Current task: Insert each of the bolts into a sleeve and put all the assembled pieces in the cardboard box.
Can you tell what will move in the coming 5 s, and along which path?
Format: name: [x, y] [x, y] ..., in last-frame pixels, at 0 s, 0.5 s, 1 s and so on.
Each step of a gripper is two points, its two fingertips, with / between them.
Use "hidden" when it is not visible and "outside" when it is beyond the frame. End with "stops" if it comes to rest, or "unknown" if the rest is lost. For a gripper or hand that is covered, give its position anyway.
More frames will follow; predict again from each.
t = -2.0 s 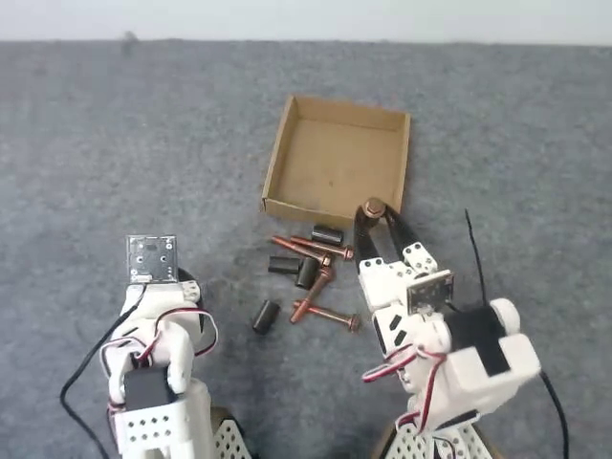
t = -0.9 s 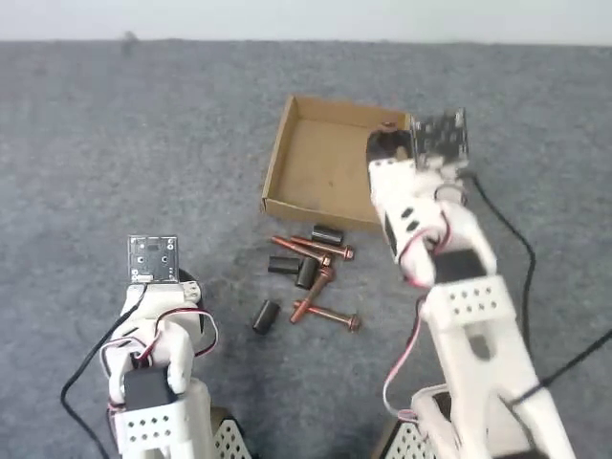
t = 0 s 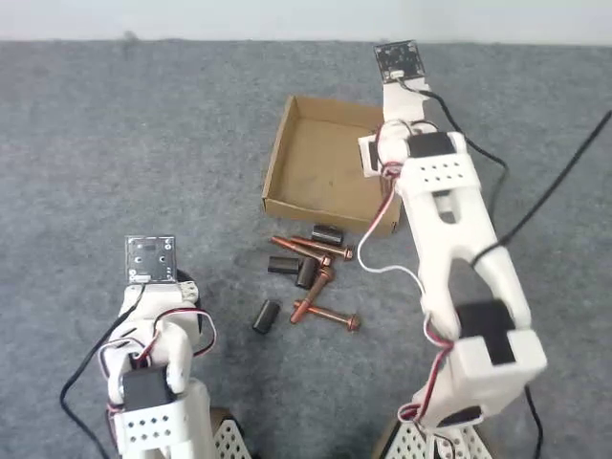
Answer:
copper bolt: hidden [377, 176] [374, 183] [381, 186] [388, 190] stops
left gripper: [169, 273]/[177, 272] [169, 275]/[177, 274] [169, 275]/[177, 274] [167, 276]/[175, 275] [165, 277]/[173, 276] [159, 284]/[166, 283] [151, 292]/[159, 291] stops
right gripper: [377, 166]/[396, 164] [368, 169]/[386, 167] [363, 175]/[386, 172] [346, 181]/[373, 175] [328, 187]/[360, 178] [303, 227]/[335, 218] [276, 274]/[307, 267] [260, 297]/[291, 294] [252, 303]/[284, 306] [253, 307]/[280, 312] [255, 310]/[276, 317]

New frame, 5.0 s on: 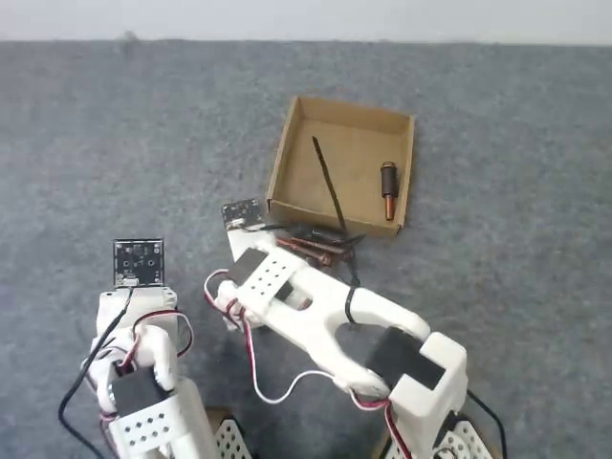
left gripper: [152, 296]/[160, 295] [152, 296]/[160, 295] [152, 296]/[160, 295] [154, 294]/[161, 293] [162, 288]/[170, 288] [171, 282]/[179, 282] [179, 273]/[186, 273] [176, 233]/[185, 233] [260, 250]/[272, 257] [312, 283]/[312, 307] [327, 298]/[323, 326]
right gripper: [255, 310]/[276, 317] [314, 283]/[335, 289] [373, 256]/[394, 261] [433, 244]/[452, 248] [494, 290]/[510, 299] [555, 337]/[568, 350] [555, 338]/[568, 351] [555, 338]/[568, 351] [554, 338]/[567, 351] [546, 333]/[561, 346] [544, 332]/[559, 345]

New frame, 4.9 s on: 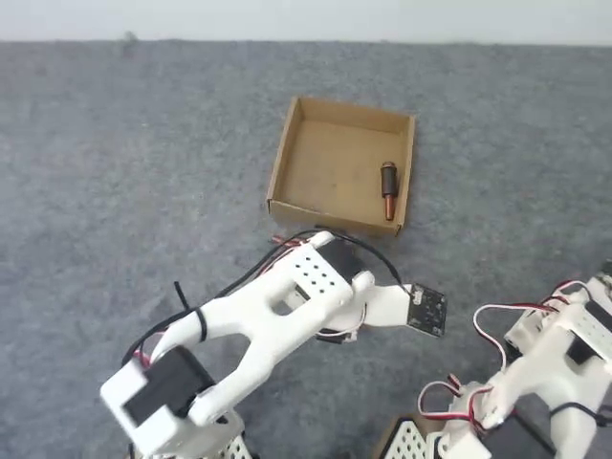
copper bolt: hidden hidden hidden hidden hidden hidden hidden hidden [199, 254] [182, 260] [170, 263]
left gripper: [326, 298]/[322, 326] [330, 297]/[326, 326] [327, 294]/[325, 321] [335, 303]/[331, 327] [340, 312]/[338, 325] [361, 314]/[362, 323] [353, 266]/[359, 273] [313, 241]/[320, 247] [227, 237]/[237, 238] [175, 240]/[185, 239] [163, 244]/[173, 242]
right gripper: [545, 332]/[559, 345] [542, 331]/[557, 344] [542, 331]/[557, 344] [542, 331]/[557, 344] [542, 331]/[557, 344] [542, 331]/[557, 344] [542, 331]/[557, 344] [542, 330]/[557, 343] [535, 322]/[551, 335] [521, 286]/[539, 296] [479, 199]/[499, 203]

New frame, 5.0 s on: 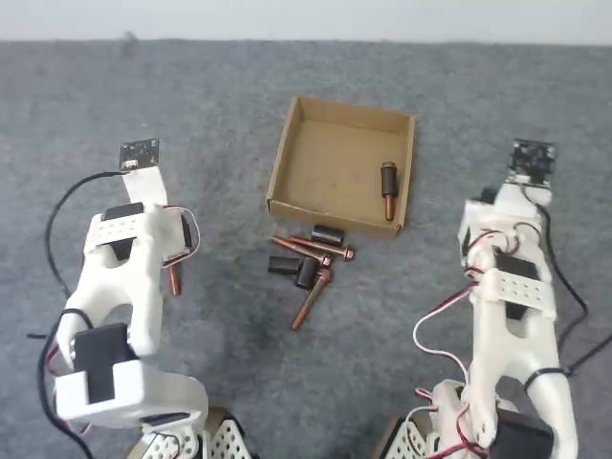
copper bolt: [170, 263] [170, 263] [171, 265] [171, 265] [171, 265] [171, 265] [171, 265] [173, 255] [183, 208] [207, 167] [257, 156]
black sleeve: [489, 198] [461, 127] [435, 113] [368, 122] [354, 131] [327, 170] [319, 215] [318, 231] stops
left gripper: [163, 244]/[173, 242] [163, 244]/[173, 242] [163, 246]/[173, 244] [163, 246]/[173, 244] [163, 246]/[173, 244] [163, 246]/[173, 244] [163, 246]/[173, 244] [165, 237]/[175, 235] [175, 193]/[186, 192] [199, 157]/[212, 155] [250, 146]/[264, 147]
right gripper: [479, 199]/[499, 203] [449, 128]/[471, 131] [424, 114]/[447, 113] [358, 125]/[380, 120] [343, 135]/[365, 130] [318, 175]/[338, 166] [310, 220]/[330, 212] [309, 236]/[328, 229] stops

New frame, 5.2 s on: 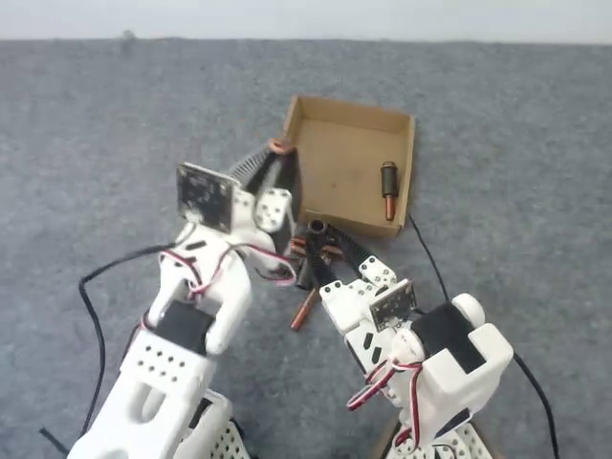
copper bolt: [280, 162] [306, 189] [320, 195] [320, 193] [317, 195] [315, 193] [312, 199] [314, 215] [312, 226] stops
left gripper: [273, 151]/[288, 154] [298, 183]/[313, 186] [313, 188]/[326, 193] [312, 186]/[326, 191] [309, 189]/[322, 194] [307, 187]/[321, 192] [304, 193]/[317, 198] [306, 210]/[319, 216] [304, 221]/[317, 227] stops

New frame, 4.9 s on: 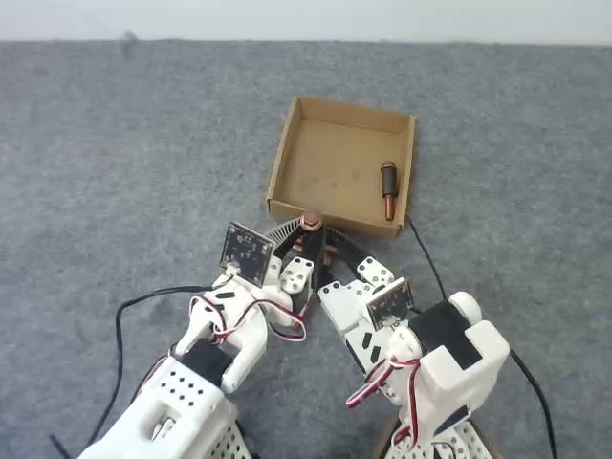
copper bolt: [311, 229] [315, 232] [316, 232] [317, 231] [319, 231] [321, 230] [323, 230] [325, 230] [331, 230] [351, 215] [355, 207]
black sleeve: hidden [315, 234] [316, 234] [317, 234] [319, 233] [321, 233] [323, 233] [325, 233] [331, 233] [350, 217] [355, 210]
left gripper: [303, 223]/[317, 229] [301, 224]/[327, 233] [301, 224]/[328, 233] [299, 220]/[329, 232] [298, 217]/[331, 230] [259, 228]/[285, 237] [212, 244]/[228, 247] [175, 257]/[182, 256] [179, 261]/[186, 261] stops
right gripper: [306, 238]/[325, 230] [308, 236]/[328, 229] [308, 236]/[328, 229] [309, 236]/[329, 228] [311, 235]/[331, 228] [312, 235]/[332, 228] [313, 235]/[334, 228] [316, 234]/[337, 228] [321, 234]/[341, 228] [340, 218]/[362, 212] [344, 209]/[367, 205]

